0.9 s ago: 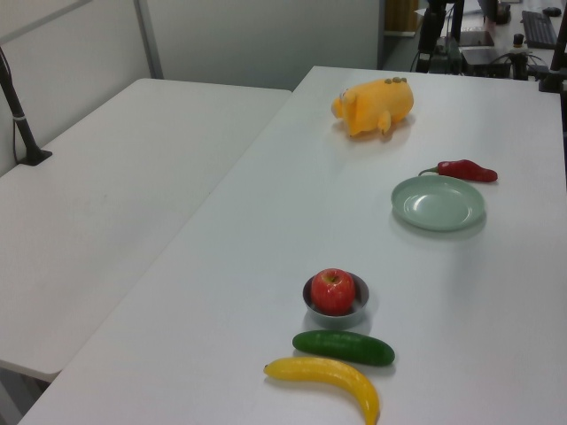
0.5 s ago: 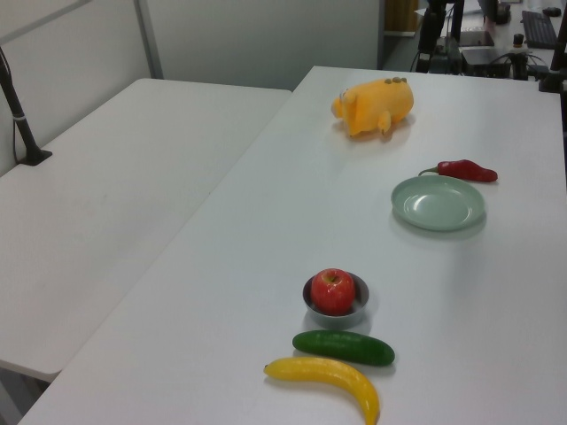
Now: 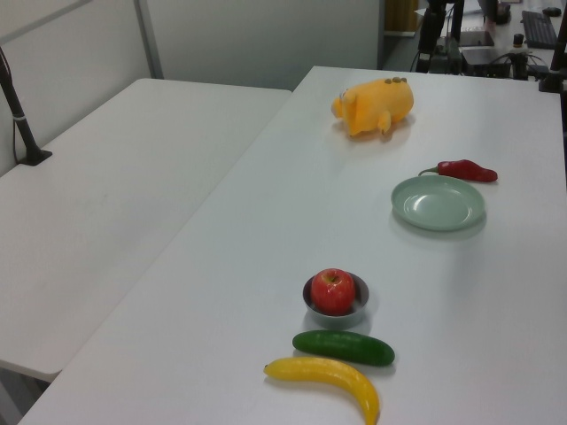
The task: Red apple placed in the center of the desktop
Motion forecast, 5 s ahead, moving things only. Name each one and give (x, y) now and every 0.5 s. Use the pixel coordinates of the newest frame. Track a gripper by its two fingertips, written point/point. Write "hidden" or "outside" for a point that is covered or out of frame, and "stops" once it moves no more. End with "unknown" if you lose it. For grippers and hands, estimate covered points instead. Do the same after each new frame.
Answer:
red apple: (333, 292) (333, 292) (333, 292) (333, 292) (333, 292) (333, 292) (333, 292) (333, 293) (332, 294) (324, 265) (350, 194)
gripper: (427, 57)/(421, 72) (427, 57)/(421, 72) (428, 58)/(422, 73) (427, 78)/(425, 93) (383, 140)/(373, 158) (353, 210)/(342, 234) (339, 242)/(329, 268) (338, 262)/(330, 292) (334, 278)/(329, 303) (328, 262)/(323, 286) (345, 174)/(337, 194)

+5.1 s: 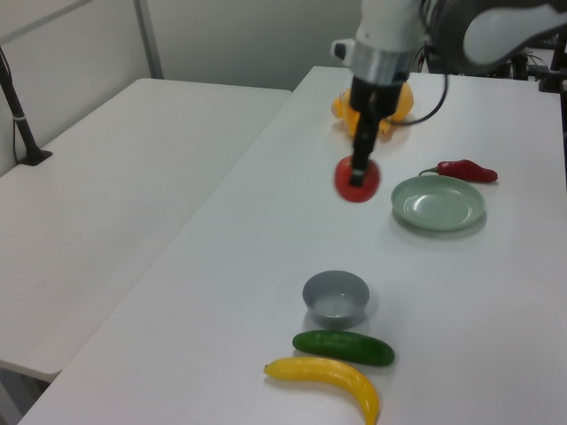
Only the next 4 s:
red apple: (357, 179) (409, 169) (426, 210) (408, 230) stops
gripper: (358, 164)/(352, 184) (412, 146)/(415, 164) (425, 193)/(428, 213) (409, 217)/(409, 236) (410, 210)/(405, 232) (407, 163)/(399, 183) (423, 72)/(408, 87) (441, 45)/(426, 57) (427, 48)/(420, 61)

